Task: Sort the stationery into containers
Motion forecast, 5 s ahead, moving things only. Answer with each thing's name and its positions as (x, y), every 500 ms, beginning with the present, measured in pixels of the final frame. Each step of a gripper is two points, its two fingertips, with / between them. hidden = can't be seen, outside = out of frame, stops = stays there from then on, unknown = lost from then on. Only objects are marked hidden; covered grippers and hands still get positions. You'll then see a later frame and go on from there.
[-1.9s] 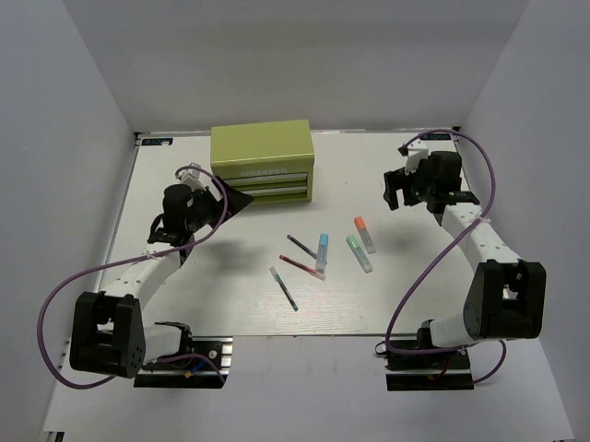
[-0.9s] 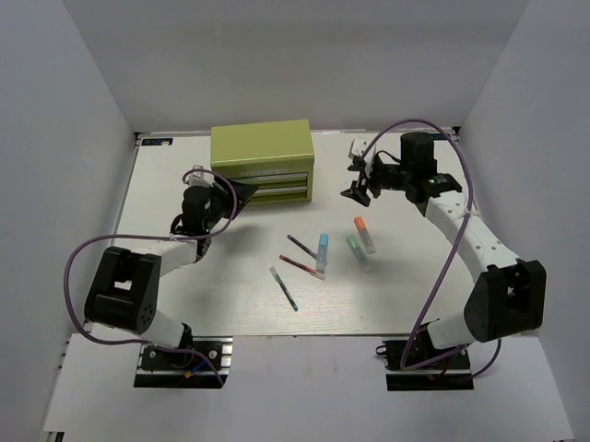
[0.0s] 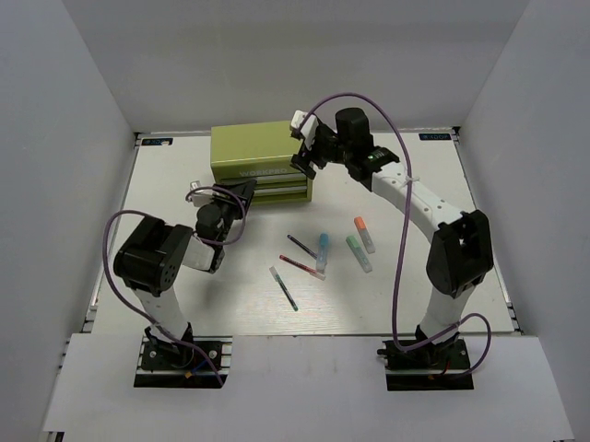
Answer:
robot's left gripper: (252, 191)/(254, 181) (255, 191)/(256, 182) (257, 195)/(259, 186) (262, 197)/(264, 188) (265, 189)/(266, 180) (265, 181)/(267, 173) (265, 183)/(267, 175) (264, 183)/(265, 175) (265, 180)/(266, 172) stops
robot's right gripper: (290, 164)/(301, 138) (287, 169)/(295, 145) (287, 169)/(295, 145) (287, 168)/(295, 144) (288, 168)/(295, 144) (289, 168)/(297, 144) (290, 167)/(298, 143) (290, 168)/(298, 143) (291, 167)/(298, 143) (289, 167)/(296, 142) (285, 169)/(288, 140)

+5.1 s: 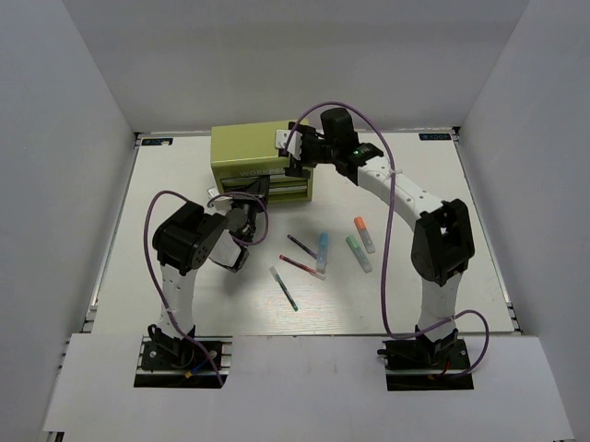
orange highlighter: (364, 235) (364, 235) (364, 235) (364, 235) (364, 235) (364, 235) (364, 235) (364, 235) (364, 235) (361, 231) (322, 189)
robot's left gripper: (266, 177)/(266, 175) (266, 180)/(266, 178) (268, 190)/(268, 188) (269, 204)/(269, 202) (271, 223)/(276, 207) (272, 217)/(277, 207) (253, 217)/(275, 206) (246, 239)/(273, 232) (251, 244)/(278, 239) (256, 240)/(282, 235) (261, 240)/(286, 235)
robot's right gripper: (284, 167)/(286, 139) (285, 164)/(285, 149) (285, 163)/(286, 149) (285, 163)/(286, 149) (286, 169)/(289, 143) (323, 188)/(332, 164) (351, 217)/(361, 207) (354, 236)/(367, 227) (358, 235)/(371, 227) (357, 234)/(361, 231) (317, 190)/(317, 183)

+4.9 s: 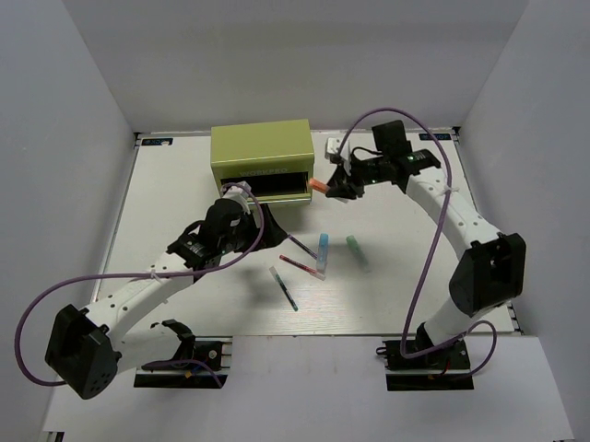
orange highlighter: (328, 191) (287, 182) (274, 190) (273, 192) (273, 192) (273, 192) (273, 192) (273, 192) (273, 192) (273, 192) hidden
blue highlighter: (322, 251) (322, 251) (322, 251) (322, 251) (322, 251) (322, 251) (322, 251) (334, 229) (292, 186) (278, 179) (280, 184)
robot's left gripper: (260, 239)/(286, 235) (264, 243)/(289, 239) (267, 240)/(292, 238) (304, 233)/(317, 235) (319, 243)/(340, 248) (313, 249)/(331, 254) (318, 252)/(325, 254) (330, 231)/(337, 236) (276, 181)/(283, 186) (271, 171)/(276, 178) (263, 167)/(279, 192)
robot's right gripper: (325, 194)/(326, 187) (280, 184)/(279, 177) (278, 187)/(277, 170) (351, 143)/(354, 141) (376, 205)/(390, 200) (375, 210)/(388, 205) (371, 218)/(387, 211) (370, 220)/(391, 209) (372, 221)/(391, 206) (373, 223)/(389, 205) (371, 227)/(385, 208)

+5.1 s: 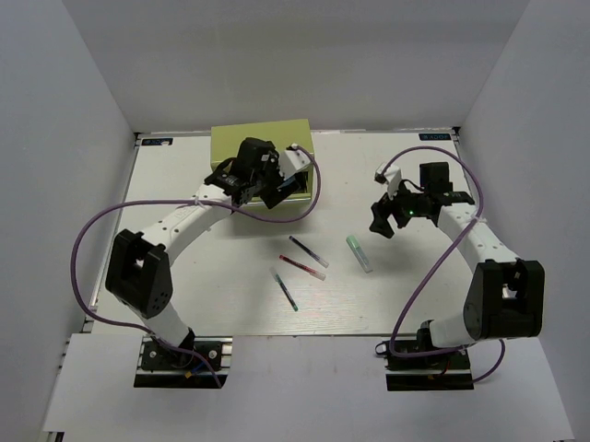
green highlighter: (360, 253) (360, 253) (359, 253) (357, 252) (323, 181) (277, 183) hidden hidden hidden hidden hidden
robot's left gripper: (263, 166)/(279, 192) (245, 145)/(273, 166) (225, 231)/(251, 223) (235, 261)/(255, 240) (239, 272)/(257, 250) (239, 274)/(256, 251) (237, 277)/(254, 254) (238, 277)/(255, 254) (239, 277)/(255, 254) (244, 275)/(259, 252) (251, 261)/(262, 240)
robot's right gripper: (370, 228)/(385, 208) (357, 241)/(371, 223) (350, 256)/(365, 240) (350, 257)/(354, 251) (322, 187)/(322, 178) (270, 188)/(268, 181) (267, 184)/(266, 179) (269, 210)/(269, 210) (267, 205)/(267, 205) (269, 188)/(269, 188) (271, 184)/(271, 184)

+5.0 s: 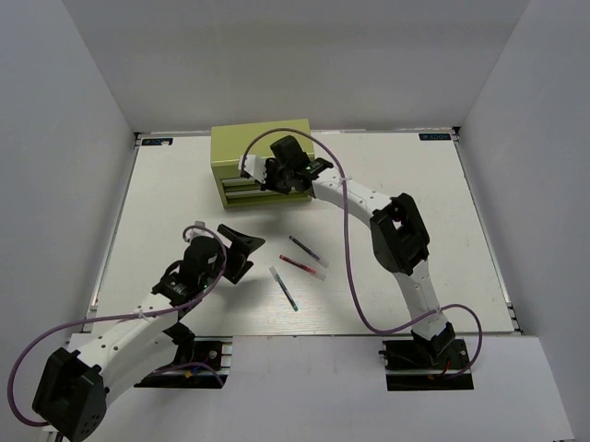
robot's left gripper: (251, 261)/(262, 240) (263, 237)/(266, 228) (259, 210)/(262, 194) (259, 197)/(262, 183) (264, 193)/(265, 183) (265, 189)/(265, 184) (266, 202)/(266, 198) (261, 216)/(265, 202) (258, 212)/(267, 200) (248, 247)/(253, 244) (237, 268)/(253, 258)
robot's right gripper: (271, 184)/(271, 184) (280, 170)/(285, 142) (279, 165)/(284, 142) (280, 164)/(286, 140) (284, 163)/(290, 140) (285, 163)/(290, 141) (284, 163)/(290, 141) (284, 164)/(290, 139) (305, 188)/(311, 163) (324, 251)/(326, 246) (307, 259)/(312, 250)

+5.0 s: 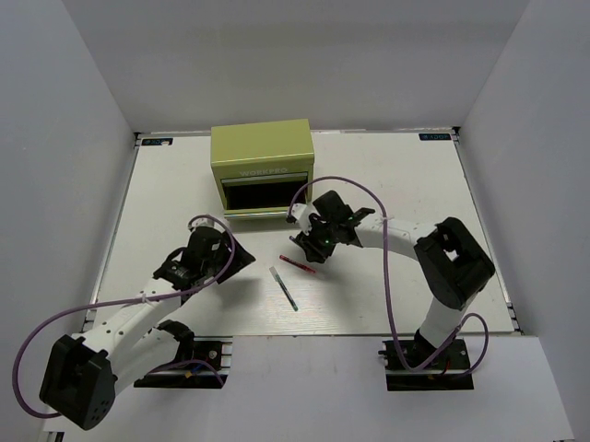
purple pen: (308, 251) (307, 251) (299, 234) (281, 205) (282, 205) (282, 205) (282, 205) (282, 205) hidden hidden hidden
green pen: (284, 288) (284, 288) (284, 288) (284, 288) (284, 288) (284, 288) (284, 288) (287, 283) (285, 231) (276, 194) hidden
robot's left gripper: (238, 268)/(253, 258) (238, 266)/(256, 255) (244, 266)/(263, 256) (253, 269)/(270, 255) (261, 276)/(279, 261) (275, 290)/(294, 280) (279, 293)/(292, 287) (287, 287)/(289, 286) (285, 229)/(287, 227) (277, 193)/(277, 191) (274, 193)/(276, 176)
robot's right gripper: (308, 259)/(313, 250) (308, 253)/(310, 249) (308, 249)/(308, 249) (270, 195)/(270, 194) (277, 200)/(279, 191) (318, 190)/(323, 182) (329, 199)/(335, 192) (335, 217)/(344, 206) (341, 224)/(341, 224) (347, 229)/(347, 229) (342, 242)/(348, 230)

